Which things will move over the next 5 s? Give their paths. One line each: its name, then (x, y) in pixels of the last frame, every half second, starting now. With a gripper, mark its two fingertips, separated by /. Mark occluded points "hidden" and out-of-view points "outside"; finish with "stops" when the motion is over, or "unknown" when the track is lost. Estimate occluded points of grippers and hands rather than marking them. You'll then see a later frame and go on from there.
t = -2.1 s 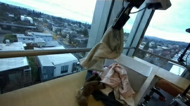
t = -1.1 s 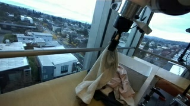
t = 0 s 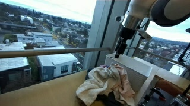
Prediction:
cream towel: (97, 83) (97, 83) (97, 83) (97, 83) (97, 83) (97, 83) (97, 83) (96, 84) (92, 86) (88, 86) (88, 87)
pale peach garment: (118, 83) (118, 83) (118, 83) (118, 83) (118, 83) (118, 83) (118, 83) (119, 85) (118, 90) (115, 91) (116, 91)
dark blue trousers: (101, 89) (101, 89) (101, 89) (101, 89) (101, 89) (101, 89) (101, 89) (100, 89) (98, 90) (96, 90) (94, 90)
brown plush toy: (89, 90) (89, 90) (89, 90) (89, 90) (89, 90) (89, 90) (89, 90) (88, 90) (85, 92) (81, 94) (78, 95)
gripper: (116, 51)/(116, 57) (116, 51)/(116, 57) (117, 50)/(117, 57) (121, 60)/(123, 70) (122, 78)/(127, 93) (123, 77)/(127, 93) (122, 67)/(124, 80) (116, 73)/(117, 86) (108, 81)/(108, 93) (105, 83)/(105, 89) (106, 86)/(106, 86)

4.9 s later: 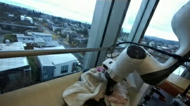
cream towel: (87, 88) (92, 85) (105, 75) (117, 66) (122, 55) (126, 42) (128, 42) (128, 52) hidden hidden hidden
pale peach garment: (115, 92) (120, 89) (129, 79) (138, 68) (138, 57) (139, 44) (139, 45) (138, 58) (132, 67) (130, 69) (130, 69)
bright pink garment: (105, 77) hidden hidden (107, 82) stops
gripper: (105, 85)/(105, 86) (112, 77)/(112, 77) (125, 61)/(125, 61) (136, 49)/(136, 49) (140, 42)/(140, 42) (140, 27)/(140, 27) (141, 25)/(141, 25) (136, 46)/(136, 46) (136, 48)/(135, 52) (134, 37)/(133, 49) (123, 55)/(122, 68)

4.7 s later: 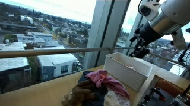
bright pink garment: (107, 82) (107, 82) (107, 82) (107, 82) (106, 82) (105, 81) (105, 80) (105, 77) (115, 57) (128, 39) (138, 30)
purple checkered garment: (118, 96) (118, 96) (118, 96) (118, 96) (118, 97) (117, 95) (117, 94) (116, 92) (115, 74) (121, 58) (130, 51)
dark blue trousers: (93, 90) (93, 90) (93, 90) (93, 90) (93, 90) (93, 90) (93, 90) (93, 89) (94, 88) (96, 87) (96, 87)
brown plush toy: (79, 95) (79, 95) (79, 95) (79, 95) (79, 95) (78, 94) (78, 94) (78, 94) (81, 93) (83, 93) (84, 93)
small white cloth: (111, 100) (111, 100) (111, 100) (111, 100) (111, 100) (111, 99) (111, 99) (110, 98) (113, 94) stops
gripper: (131, 41)/(130, 54) (120, 60)/(120, 72) (118, 69)/(117, 79) (113, 75)/(112, 85) (109, 80)/(108, 90) (107, 84)/(107, 92) (106, 85)/(106, 88) (108, 80)/(108, 80) (117, 58)/(117, 58) (130, 40)/(130, 40) (138, 33)/(138, 33)

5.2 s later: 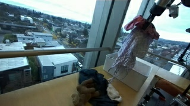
bright pink garment: (142, 26) (154, 14) (164, 5) hidden hidden hidden hidden hidden hidden (150, 3) (143, 21)
purple checkered garment: (134, 48) (144, 38) (151, 31) (155, 23) (158, 16) (158, 12) (155, 11) (152, 9) (148, 15) (142, 24) (136, 41)
gripper: (143, 29)/(143, 29) (154, 18)/(154, 18) (163, 8)/(163, 8) outside outside outside outside outside outside outside (142, 26)/(142, 26)

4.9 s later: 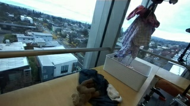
bright pink garment: (144, 15) (142, 37) (142, 48) (132, 66) (133, 67) (133, 67) (133, 67) (133, 67) hidden hidden hidden
purple checkered garment: (136, 37) (137, 54) (137, 62) (133, 70) (133, 70) (133, 70) (133, 70) (133, 70) hidden hidden hidden
gripper: (144, 19)/(144, 19) (142, 39)/(142, 39) (142, 49)/(142, 49) (142, 47)/(141, 50) (140, 44)/(139, 50) (133, 44)/(131, 51) (125, 53)/(124, 62) (113, 68)/(112, 78) (106, 82)/(104, 93) (106, 90)/(103, 101) (104, 93)/(103, 100)

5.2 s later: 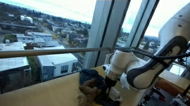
dark blue trousers: (98, 87) (99, 86) (102, 82) (105, 77) (109, 71) (118, 60) (128, 50) (137, 39) (147, 31) (150, 31) (149, 33)
brown plush toy: (88, 93) (92, 92) (97, 91) (102, 90) (106, 91) (108, 93) stops
small white cloth: (114, 95) (116, 90) hidden hidden hidden (118, 81) stops
gripper: (104, 94)/(103, 98) (106, 91)/(105, 91) (110, 81)/(110, 81) (113, 72)/(113, 72) (118, 64)/(118, 64) (126, 47)/(126, 47) (140, 29)/(140, 29) (151, 14)/(151, 14) outside outside (155, 22)/(155, 22)

